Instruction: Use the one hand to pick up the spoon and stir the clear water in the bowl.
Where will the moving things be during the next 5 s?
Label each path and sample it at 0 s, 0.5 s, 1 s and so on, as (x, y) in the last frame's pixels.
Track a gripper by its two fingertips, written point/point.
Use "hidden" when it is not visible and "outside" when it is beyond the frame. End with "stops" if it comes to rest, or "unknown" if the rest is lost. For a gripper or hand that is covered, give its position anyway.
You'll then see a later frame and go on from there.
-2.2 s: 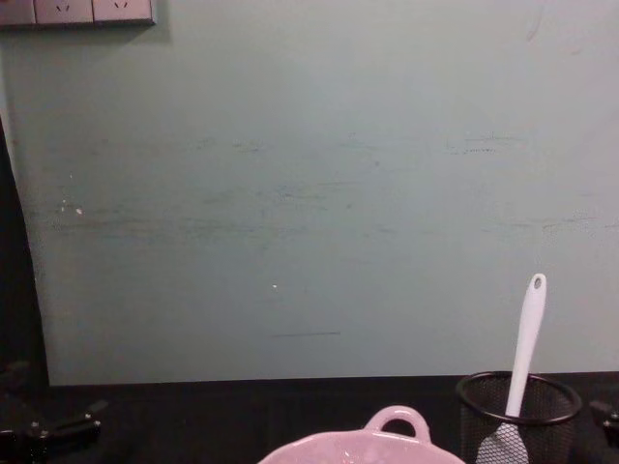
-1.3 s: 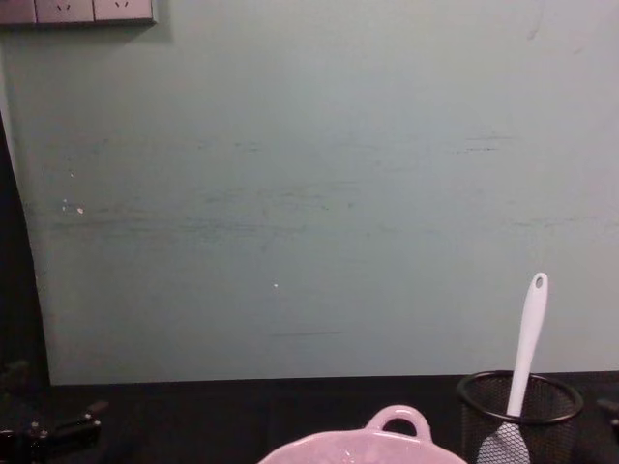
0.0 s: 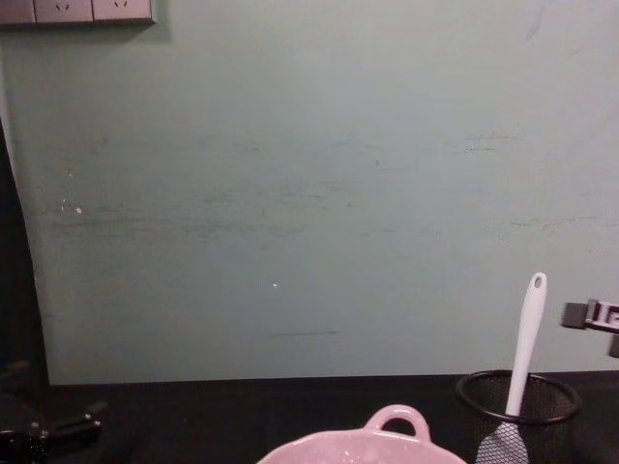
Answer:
white spatula spoon: (515, 402) (515, 402) (515, 402) (515, 402) (515, 401) (527, 375) (506, 291) (475, 195) (426, 245) (371, 331) (317, 418)
robot's right gripper: (570, 316)/(617, 343) (513, 308)/(558, 334) (501, 306)/(545, 330) (507, 310)/(539, 327) (521, 316)/(531, 322) (531, 298)/(538, 300) (535, 180)/(541, 181) (497, 70)/(503, 69) (399, 203)/(406, 200) (376, 297)/(383, 293) (312, 325)/(320, 322)

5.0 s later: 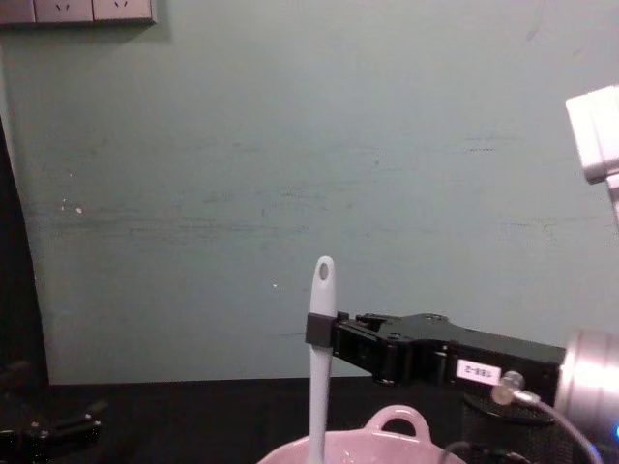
white spatula spoon: (317, 418) (347, 392) (385, 404) (338, 421) (364, 419) (390, 418) (347, 397) (384, 385) (384, 400) (336, 395) (388, 396)
robot's right gripper: (312, 325)/(320, 322) (336, 296)/(345, 292) (384, 314)/(391, 309) (315, 319)/(324, 316) (367, 292)/(375, 288) (379, 324)/(387, 320) (310, 308)/(319, 305) (384, 278)/(393, 274) (350, 328)/(358, 325) (322, 305)/(331, 303) (384, 306)/(392, 303)

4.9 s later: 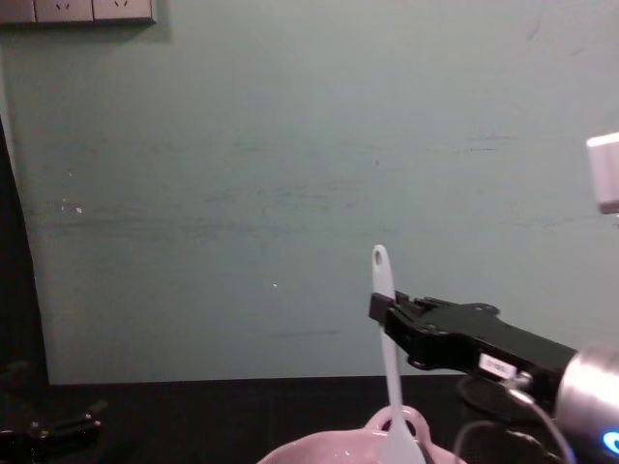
white spatula spoon: (395, 392) (363, 415) (323, 395) (379, 390) (363, 412) (343, 404) (389, 406) (365, 395) (331, 388) (330, 404) (329, 420)
robot's right gripper: (378, 304)/(386, 301) (348, 318)/(357, 316) (312, 300)/(321, 298) (382, 289)/(391, 286) (328, 325)/(337, 323) (328, 295)/(337, 291) (387, 298)/(396, 295) (312, 334)/(321, 332) (337, 284)/(346, 282) (386, 292)/(395, 289) (319, 324)/(327, 322)

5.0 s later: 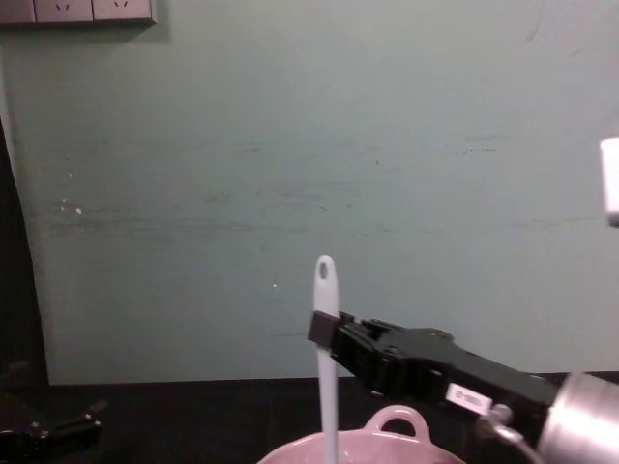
white spatula spoon: (329, 420) (377, 390) (368, 417) (323, 408) (307, 409) (301, 416) (295, 422) (370, 392) (370, 424) (326, 423) (371, 405)
robot's right gripper: (319, 324)/(327, 322) (359, 295)/(368, 293) (369, 322)/(377, 318) (291, 316)/(300, 312) (375, 288)/(384, 284) (373, 340)/(380, 335) (280, 326)/(289, 322) (352, 297)/(361, 293) (362, 331)/(371, 327) (282, 334)/(292, 330) (345, 305)/(354, 301)

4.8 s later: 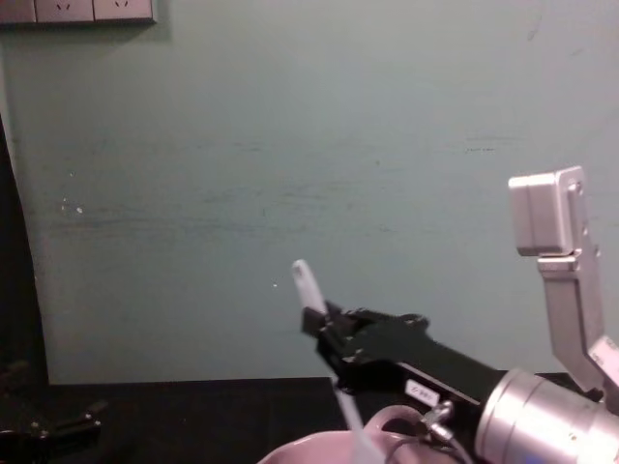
white spatula spoon: (347, 403) (406, 407) (344, 436) (318, 415) (351, 407) (399, 403) (418, 397) (392, 388) (379, 401) (370, 405) (359, 397)
robot's right gripper: (308, 317)/(317, 312) (375, 321)/(384, 317) (310, 350)/(319, 345) (279, 328)/(288, 324) (328, 306)/(337, 303) (380, 313)/(389, 309) (423, 317)/(430, 313) (395, 296)/(402, 292) (383, 318)/(390, 313) (332, 331)/(340, 326) (340, 314)/(349, 308)

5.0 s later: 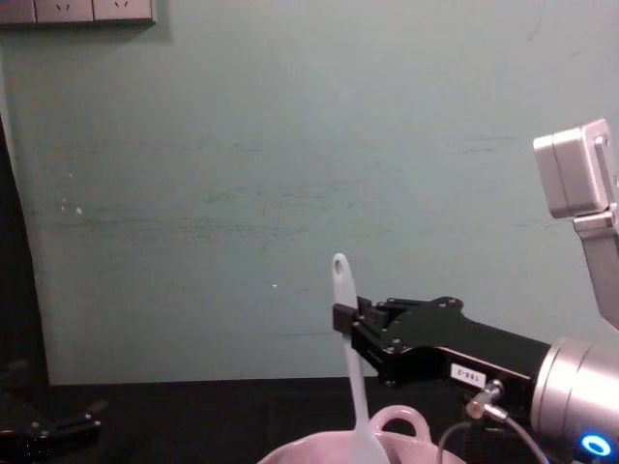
white spatula spoon: (359, 397) (383, 405) (431, 316) (512, 255) (525, 309) (520, 354) (517, 376) (517, 392) (520, 396) (526, 400) (532, 403)
robot's right gripper: (340, 314)/(349, 308) (370, 322)/(378, 317) (423, 231)/(431, 230) (538, 138)/(544, 141) (543, 217)/(549, 221) (527, 274)/(533, 277) (522, 301)/(528, 303) (518, 301)/(528, 305) (505, 295)/(536, 308) (497, 299)/(544, 311) (530, 317)/(586, 302)

